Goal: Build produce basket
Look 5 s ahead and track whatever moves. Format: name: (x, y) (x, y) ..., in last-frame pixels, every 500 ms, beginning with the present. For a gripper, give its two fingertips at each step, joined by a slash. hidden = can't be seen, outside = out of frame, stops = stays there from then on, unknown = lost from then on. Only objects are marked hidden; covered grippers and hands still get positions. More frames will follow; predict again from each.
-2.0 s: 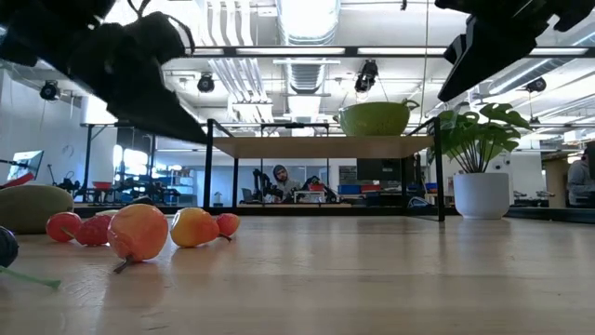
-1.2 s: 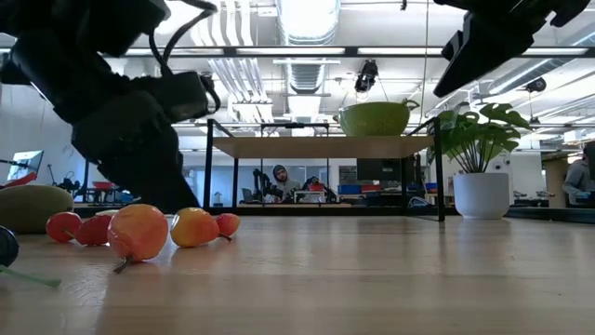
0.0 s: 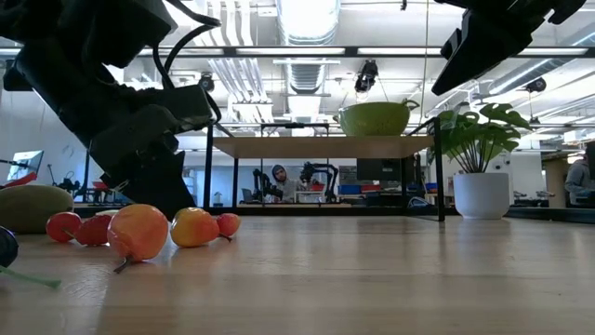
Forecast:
red strawberry with green leaves: (226, 224) (269, 182) (348, 129) (413, 156) (408, 207) (405, 217) (406, 223) stops
robot's left gripper: (201, 231)/(201, 231) (248, 187)/(248, 187) (328, 136)/(328, 136) (386, 168)/(386, 168) (380, 207)/(380, 207) (371, 224)/(371, 224) (366, 207)/(373, 207) (350, 126)/(355, 120) (274, 61)/(274, 48) (226, 68)/(223, 55) (226, 67)/(223, 52)
robot's right gripper: (436, 93)/(436, 93) (435, 92)/(435, 92) (440, 90)/(440, 90) (446, 57)/(446, 58) (447, 54)/(447, 54) (446, 54)/(446, 55) (446, 54)/(446, 54) (447, 63)/(447, 63) (443, 112)/(441, 113) (419, 147)/(410, 150) (404, 197)/(393, 193)

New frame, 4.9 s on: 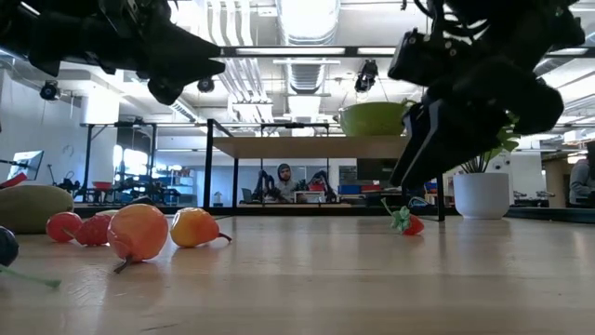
red strawberry with green leaves: (409, 223) (409, 223) (409, 223) (414, 224) (400, 182) (386, 98) (388, 87) (395, 96) hidden hidden hidden
robot's right gripper: (404, 186)/(394, 184) (386, 207)/(381, 200) (380, 214)/(377, 209) (378, 210)/(377, 210) (366, 178)/(366, 178) (361, 78)/(361, 78) (368, 61)/(368, 61) (381, 87)/(381, 87) (376, 105)/(376, 105) (374, 107)/(376, 107) (367, 67)/(371, 69)

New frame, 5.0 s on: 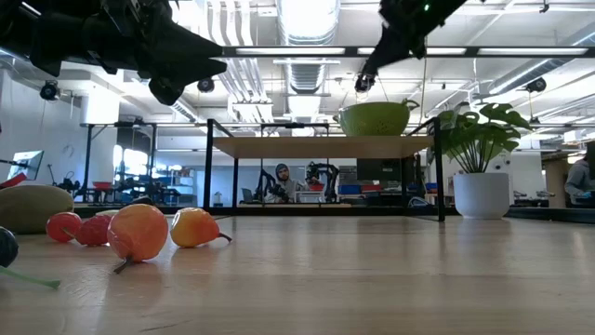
small dark round fruit: hidden hidden hidden hidden hidden hidden hidden (1, 230) (44, 211) (151, 163) (259, 115)
robot's left gripper: (227, 66)/(224, 51) (227, 66)/(224, 51) (223, 68)/(217, 52) (159, 74)/(144, 59) (17, 119)/outside outside outside outside outside (109, 151)/(109, 151) (269, 120)/(269, 120)
robot's right gripper: (367, 67)/(371, 69) (363, 11)/(363, 18) outside/(392, 8) (423, 57)/(416, 66) (418, 54)/(412, 64) (414, 50)/(409, 59) (414, 49)/(409, 59) (414, 48)/(408, 59) (413, 51)/(409, 58) (413, 51)/(410, 58) (431, 52)/(425, 60)

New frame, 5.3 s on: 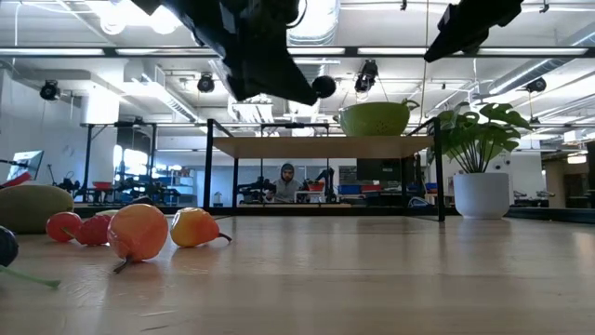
small dark round fruit: (324, 87) (372, 83) (390, 80) (393, 73) (395, 67) (395, 67) (403, 63) hidden hidden hidden hidden
robot's left gripper: (310, 102)/(310, 102) (360, 101)/(360, 101) (380, 98)/(380, 98) (386, 88)/(386, 88) (386, 87)/(386, 87) (385, 89)/(386, 88) (378, 100)/(385, 93) (376, 102)/(388, 91) stops
robot's right gripper: (433, 53)/(428, 60) (416, 57)/(408, 68) (406, 68)/(395, 82) (392, 69)/(384, 81) (390, 73)/(386, 78) (390, 73)/(386, 78) (398, 72)/(395, 75) (375, 48)/(376, 50) (375, 68)/(378, 70) (370, 70)/(373, 72) (361, 99)/(365, 101)

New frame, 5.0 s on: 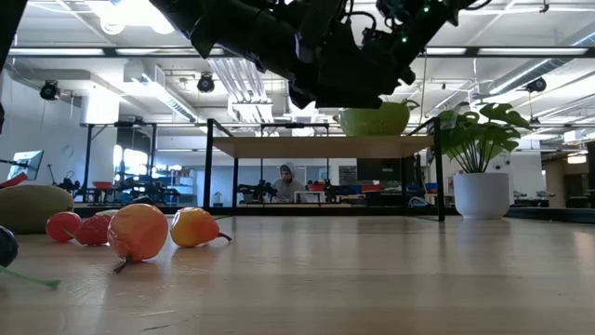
yellow-red pear: (194, 228) (194, 228) (194, 228) (194, 228) (194, 228) (194, 228) (194, 228) (199, 225) (208, 221) (216, 216) (293, 182)
robot's left gripper: (375, 104)/(387, 92) (374, 106)/(385, 95) (374, 106)/(386, 95) (374, 106)/(385, 95) (355, 113)/(360, 106) (268, 123)/(256, 109) (210, 150)/(218, 139) (189, 214)/(200, 215) (187, 230)/(194, 235) (192, 229)/(196, 233) (295, 188)/(302, 186)
robot's right gripper: (361, 99)/(365, 101) (363, 114)/(368, 115) (360, 113)/(370, 115) (357, 78)/(365, 82) (396, 36)/(396, 43) (444, 35)/(442, 38) (446, 44)/(441, 49) (444, 44)/(439, 50) (443, 45)/(438, 50) (442, 46)/(439, 49) (446, 62)/(442, 65)

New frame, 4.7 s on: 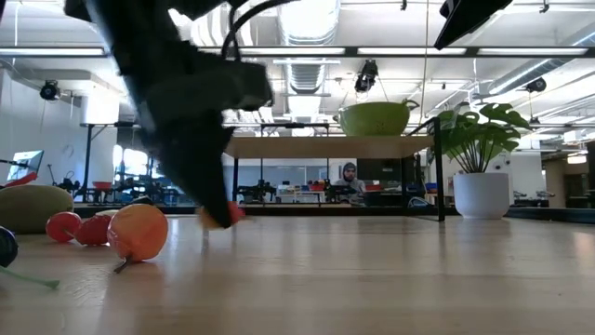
yellow-red pear: (219, 214) (324, 157) (378, 105) (389, 79) (392, 71) (392, 69) (392, 69) (392, 69) hidden hidden hidden
robot's left gripper: (221, 216)/(227, 218) (341, 162)/(349, 155) (384, 110)/(390, 96) (396, 82)/(401, 68) (397, 77)/(403, 64) (398, 75)/(403, 63) (398, 75)/(403, 63) (398, 77)/(403, 63) (395, 84)/(407, 53) stops
robot's right gripper: (440, 46)/(438, 49) (450, 70)/(444, 74) (436, 71)/(427, 77) (421, 60)/(413, 67) (410, 49)/(406, 52) (412, 52)/(408, 55) (413, 57)/(411, 58) (413, 58)/(412, 58) (404, 41)/(404, 41) (391, 44)/(391, 44) (387, 85)/(387, 85)

